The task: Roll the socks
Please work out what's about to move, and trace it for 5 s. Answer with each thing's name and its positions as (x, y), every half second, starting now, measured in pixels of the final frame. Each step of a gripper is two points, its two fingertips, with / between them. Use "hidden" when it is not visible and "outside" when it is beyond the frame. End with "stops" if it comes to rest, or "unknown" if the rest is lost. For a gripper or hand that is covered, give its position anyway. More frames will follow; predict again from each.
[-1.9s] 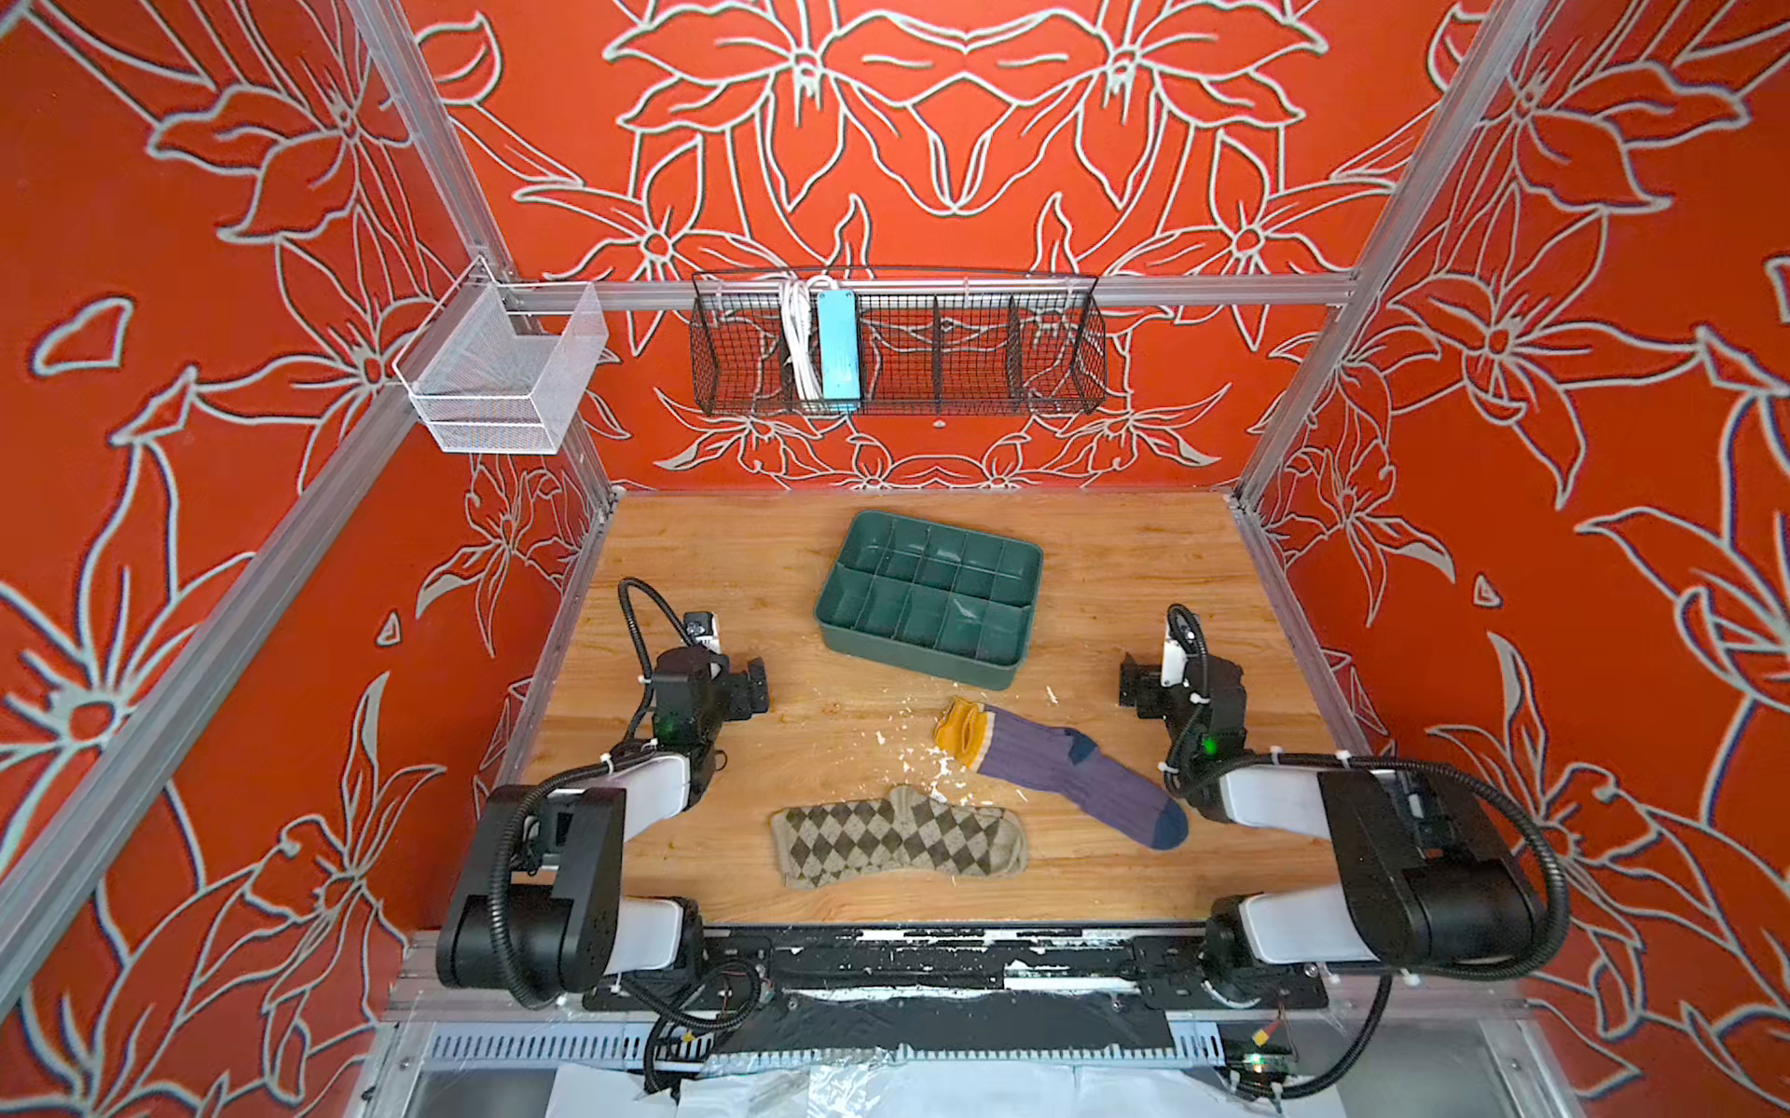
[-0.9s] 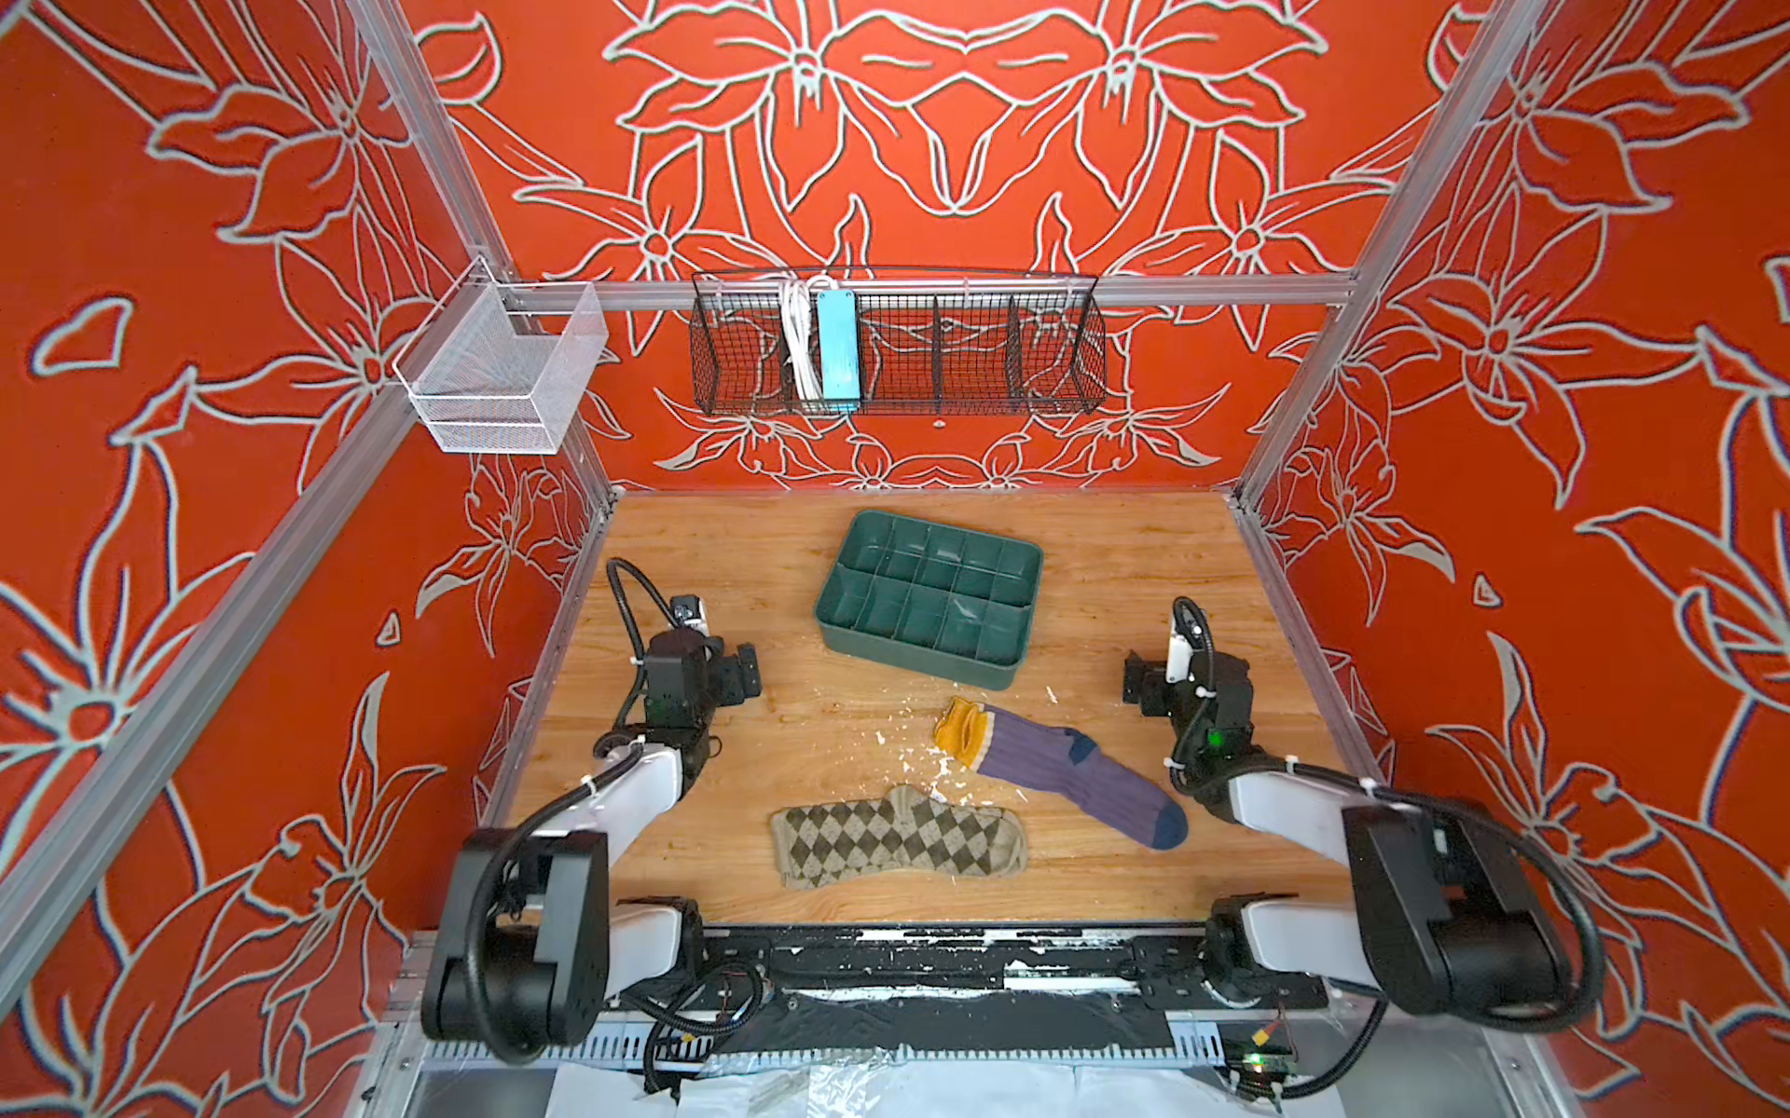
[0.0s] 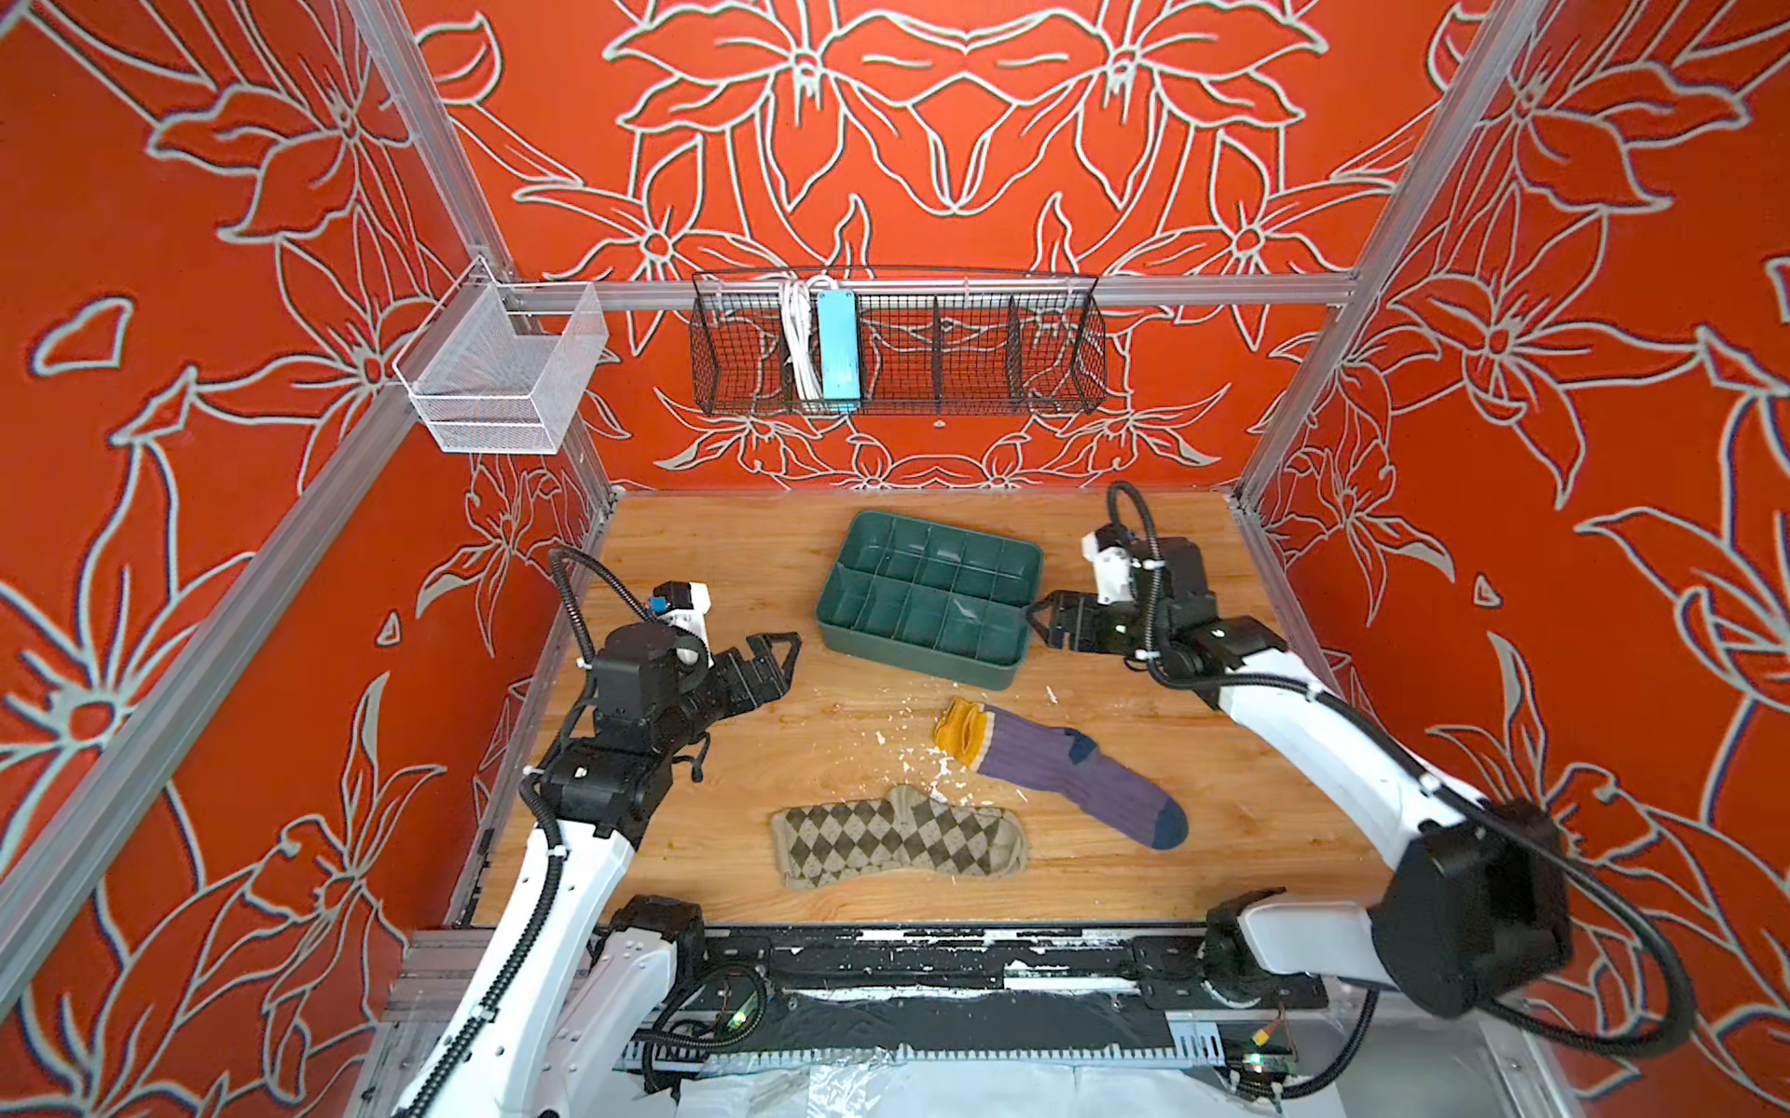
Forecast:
green divided tray: (929, 595) (929, 595) (868, 609) (769, 644) (730, 657) (727, 657) (727, 657) (727, 657) (727, 657) (727, 653) (755, 618)
left gripper: (797, 634)/(786, 690) (794, 646)/(786, 696) (789, 646)/(783, 698) (779, 648)/(776, 701) (764, 651)/(764, 704) (738, 657)/(738, 702) (738, 671)/(733, 710) (730, 668)/(708, 679) (741, 662)/(716, 671) (736, 655)/(711, 662) (750, 604)/(727, 618)
right gripper: (1029, 607)/(1041, 643) (1021, 620)/(1026, 646) (953, 626)/(963, 648) (860, 638)/(876, 658) (825, 660)/(842, 679) (850, 612)/(859, 654) (937, 671)/(957, 713) (957, 674)/(982, 724) (973, 671)/(998, 721) stops

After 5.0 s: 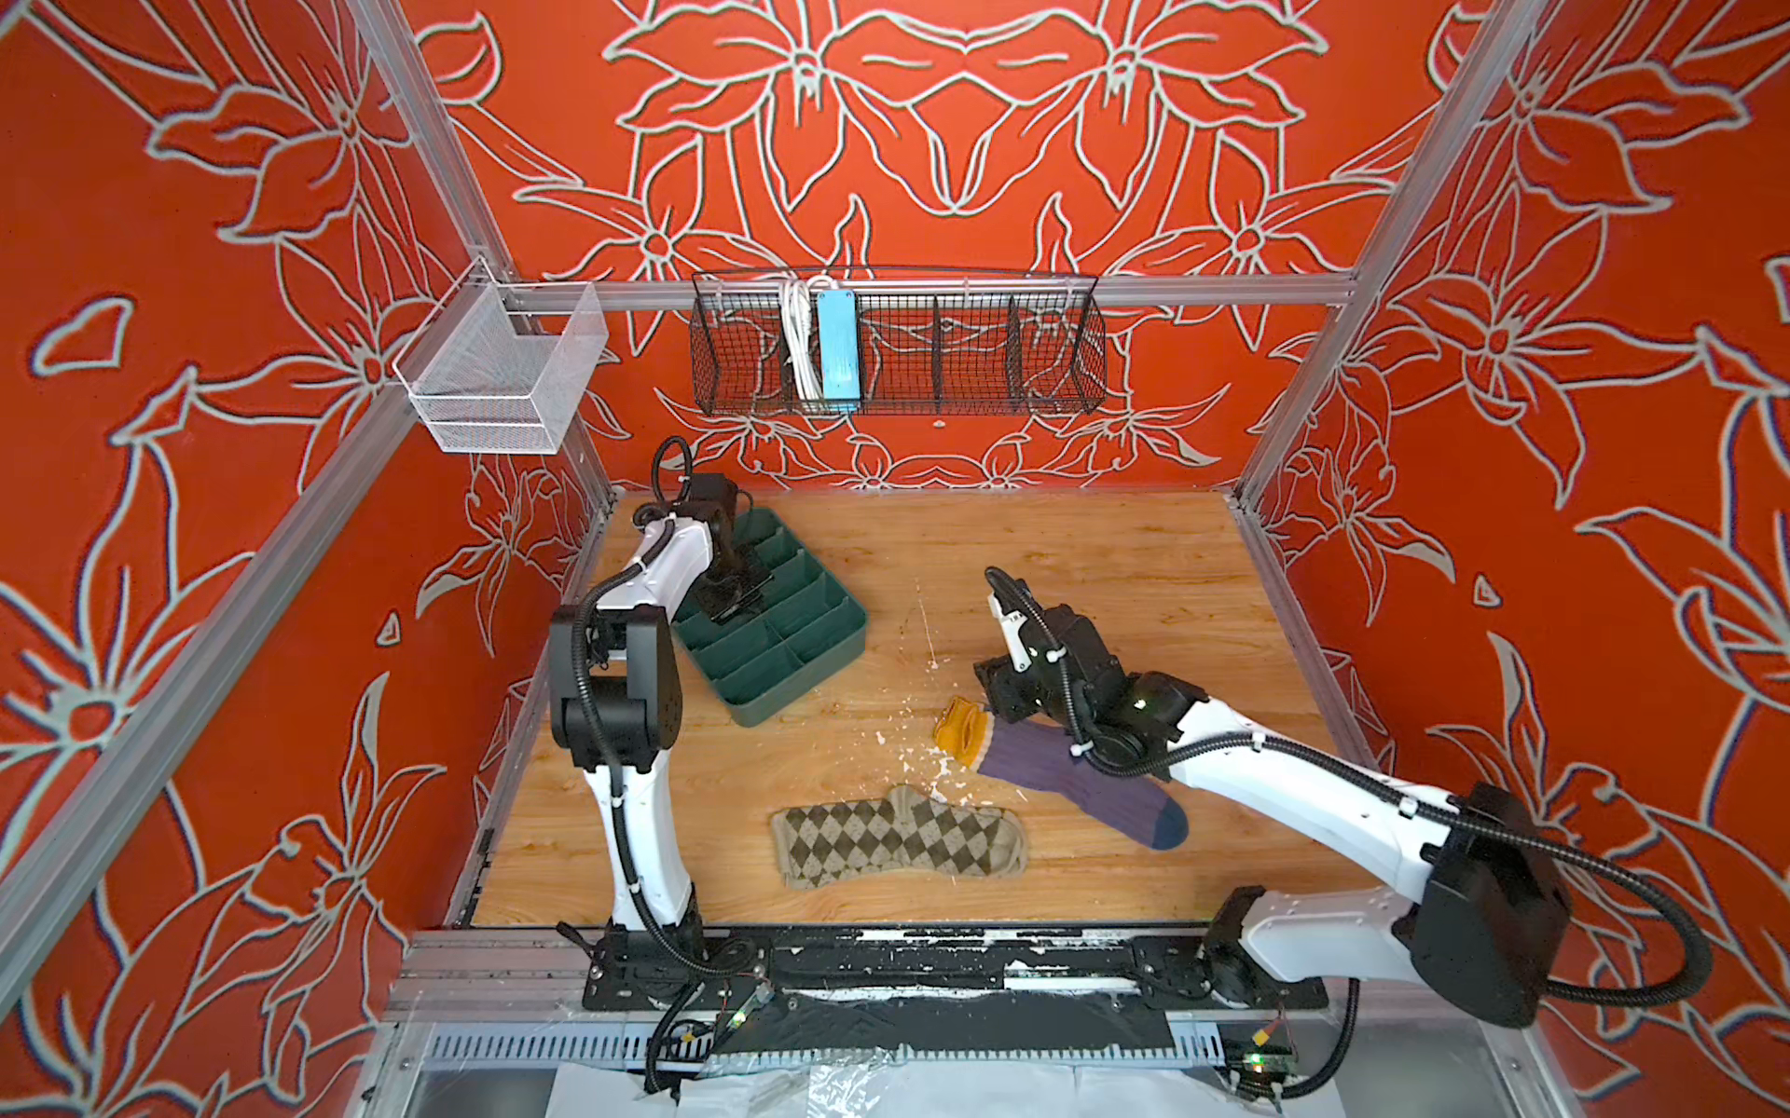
purple sock with yellow cuff: (1063, 769) (1063, 769) (1063, 769) (1063, 769) (1063, 769) (1063, 769) (1063, 769) (1057, 766) (1035, 749) stops
left gripper: (750, 604)/(727, 618) (764, 612)/(741, 618) (764, 634)/(741, 640) (903, 668)/(879, 685) (991, 708)/(967, 733) (993, 735)/(973, 755) (990, 738)/(973, 752) (987, 729)/(973, 741) (965, 713)/(951, 724) (963, 710)/(946, 722) (967, 670)/(943, 683)
right gripper: (976, 668)/(998, 718) (965, 660)/(990, 710) (965, 660)/(990, 707) (1059, 658)/(1062, 700) (1117, 662)/(1105, 701) (1117, 665)/(1102, 705) (1113, 660)/(1096, 702) (1105, 668)/(1088, 704) (1102, 671)/(1085, 707) (1104, 675)/(1085, 712) (1080, 726)/(1074, 755)

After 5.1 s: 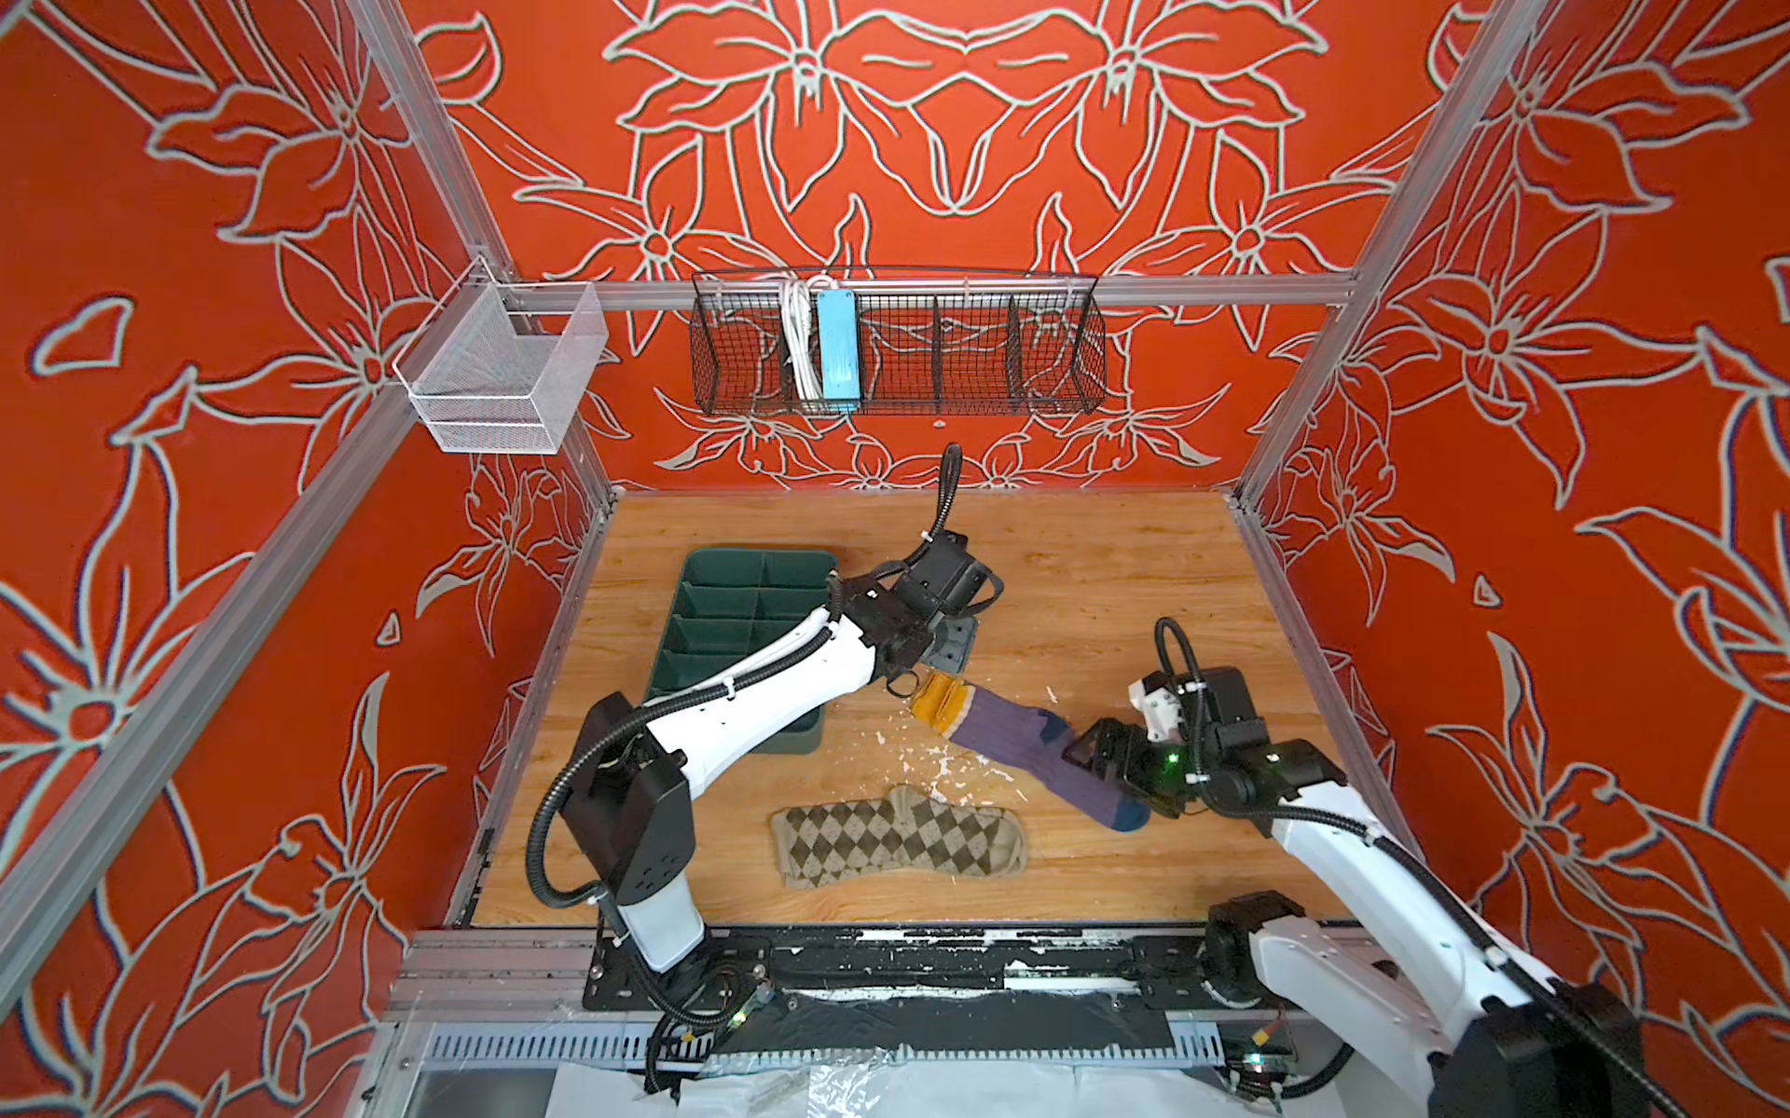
purple sock with yellow cuff: (1032, 746) (1032, 746) (997, 689) (973, 659) (968, 654) (968, 654) (968, 654) (965, 653) (957, 649) stops
left gripper: (968, 660)/(943, 674) (968, 665)/(943, 682) (941, 672)/(918, 702) (930, 704)/(893, 746) (850, 626)/(912, 721) (822, 662)/(889, 752) (840, 668)/(901, 718) (847, 667)/(907, 697) (851, 657)/(910, 712) (856, 648)/(912, 738) (850, 690)/(870, 785)
right gripper: (1074, 738)/(1071, 766) (1074, 763)/(1082, 791) (1039, 666)/(1043, 694) (996, 613)/(999, 641) (937, 699)/(962, 735) (889, 696)/(917, 729) (959, 612)/(961, 644) (966, 577)/(959, 609) (944, 624)/(951, 655) (931, 704)/(959, 732) (931, 746)/(954, 777)

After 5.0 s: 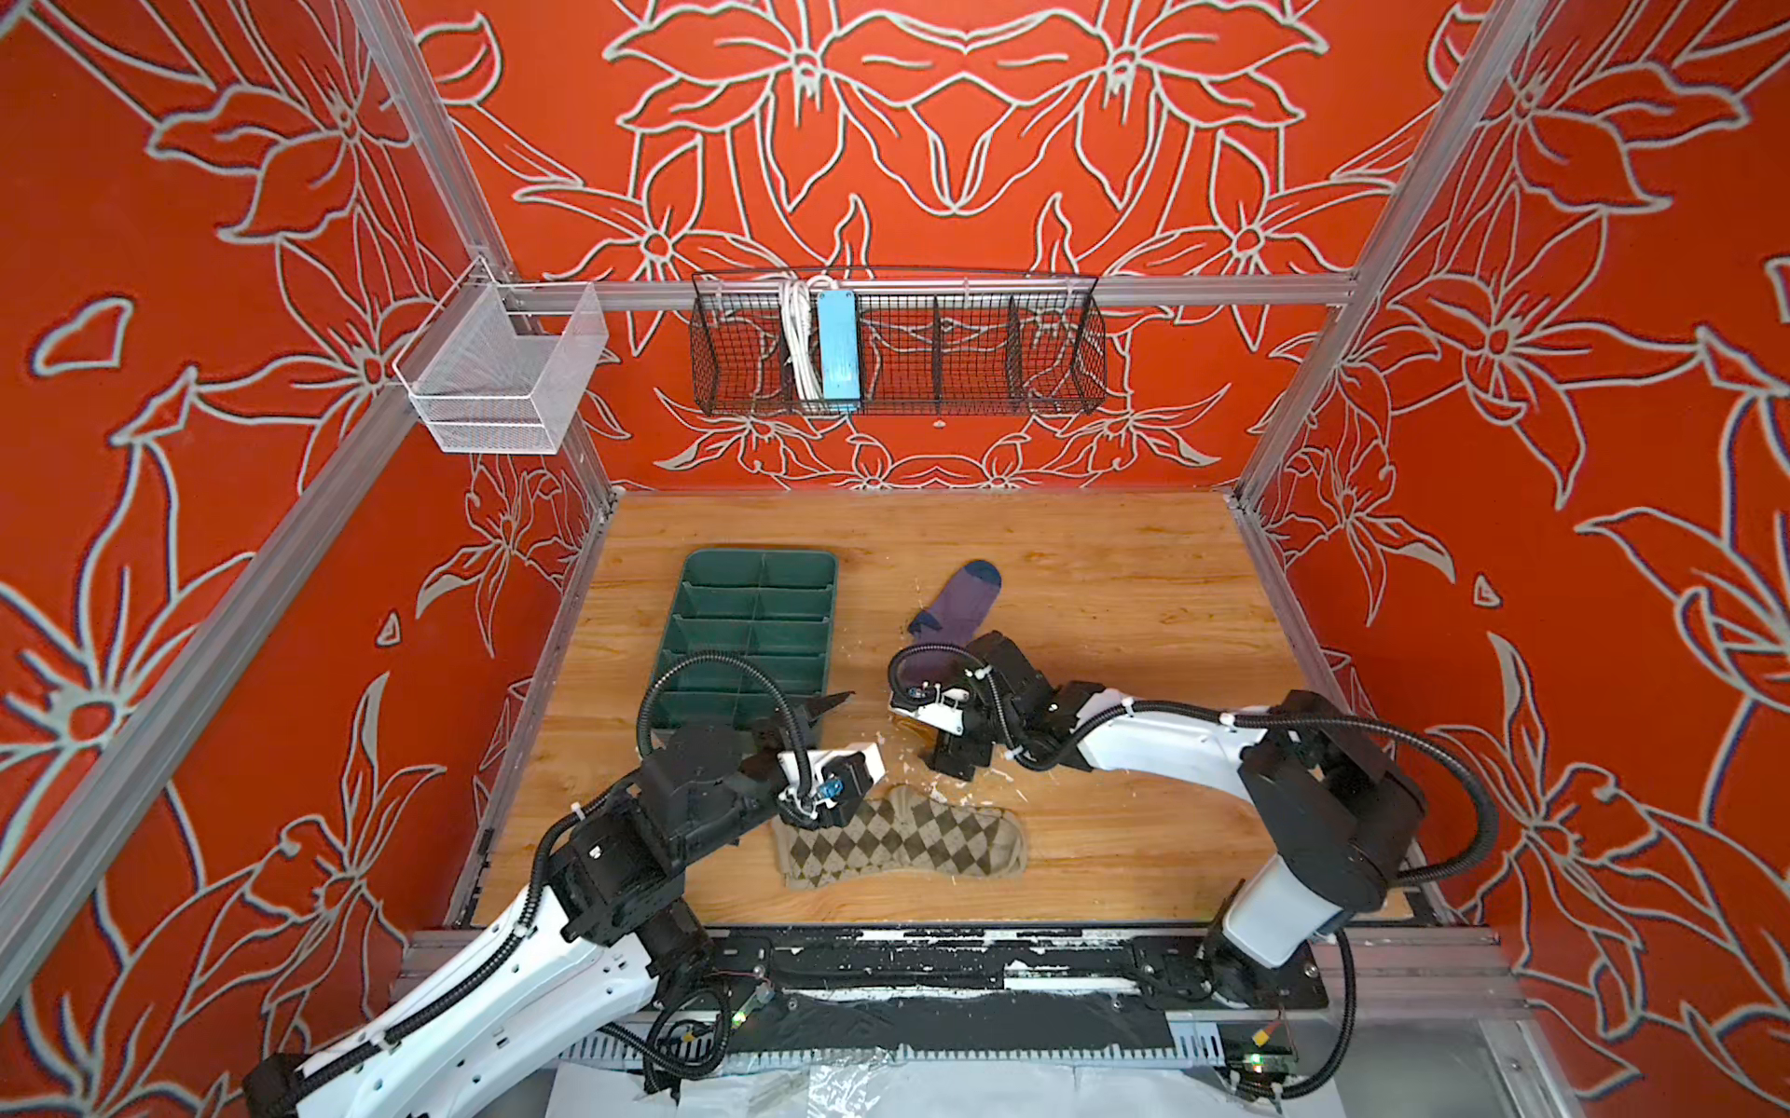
left gripper: (850, 690)/(870, 785) (850, 693)/(875, 780) (862, 693)/(889, 774) (890, 717)/(905, 787) (916, 729)/(923, 786) (933, 725)/(942, 769) (946, 717)/(952, 755) (950, 713)/(956, 745) (948, 710)/(954, 738) (912, 755)/(934, 766) (912, 738)/(937, 746)
right gripper: (931, 746)/(954, 777) (926, 735)/(945, 757) (932, 741)/(951, 763) (939, 743)/(954, 764) (948, 740)/(960, 758) (957, 734)/(971, 751) (964, 730)/(978, 747) (967, 727)/(981, 744) (979, 724)/(993, 741) (1063, 618)/(1082, 651) (1077, 626)/(1124, 598)

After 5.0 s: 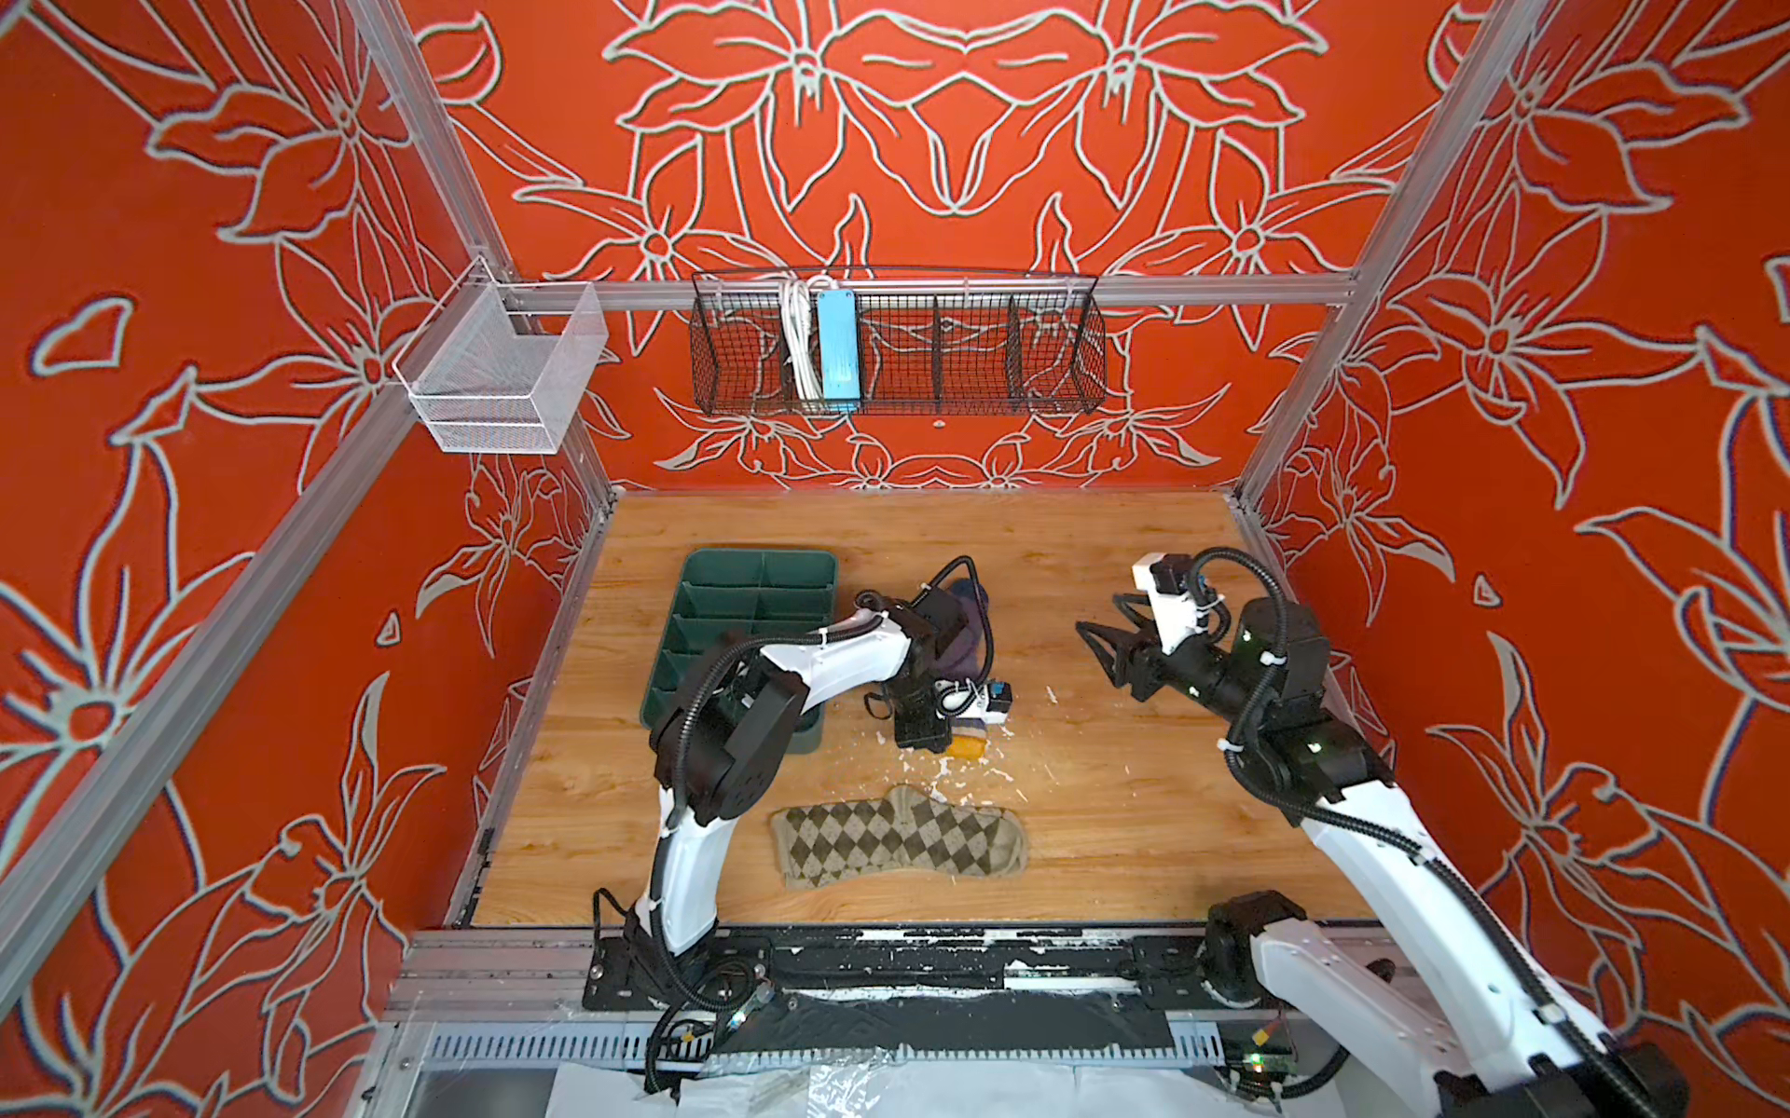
left gripper: (912, 738)/(937, 746) (915, 732)/(940, 743) (912, 730)/(937, 740) (906, 724)/(932, 732) (901, 718)/(926, 724) (856, 593)/(836, 646) (905, 674)/(915, 734) (933, 705)/(945, 757) (957, 724)/(962, 763) (962, 721)/(968, 752) (934, 721)/(943, 746)
right gripper: (1077, 626)/(1124, 598) (1009, 691)/(1010, 763) (964, 731)/(970, 787) (955, 729)/(962, 776) (945, 727)/(954, 766) (968, 741)/(982, 780) (989, 743)/(1005, 768) (994, 741)/(1011, 762) stops

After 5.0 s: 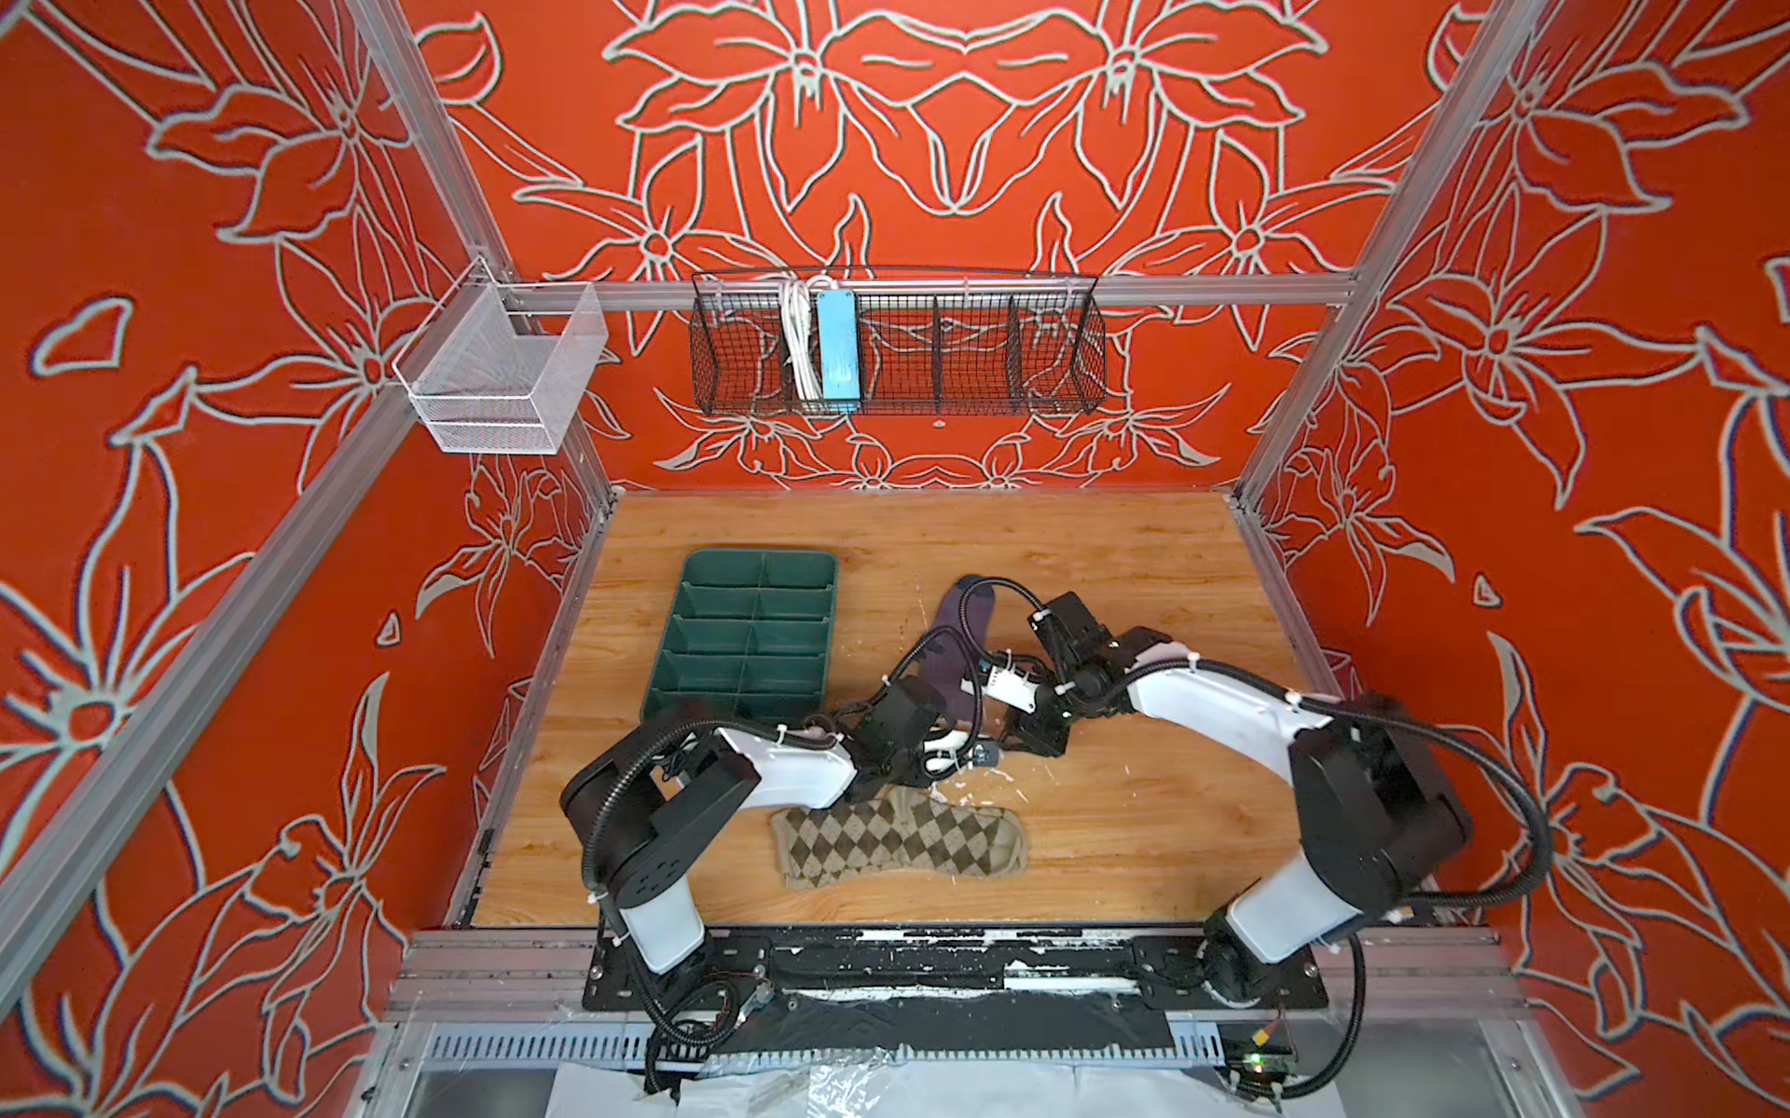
left gripper: (934, 721)/(943, 746) (902, 730)/(929, 739) (900, 720)/(928, 728) (901, 718)/(929, 727) (899, 716)/(927, 725) (888, 704)/(917, 704) (864, 654)/(880, 676) (897, 687)/(908, 729) (937, 714)/(946, 748) stops
right gripper: (1001, 732)/(1018, 752) (1041, 667)/(1067, 705) (996, 707)/(1012, 775) (959, 724)/(968, 785) (945, 722)/(954, 775) (953, 733)/(965, 775) (970, 747)/(989, 773) (978, 738)/(997, 756) (986, 728)/(1003, 747) (992, 728)/(1010, 746) (1004, 721)/(1024, 741)

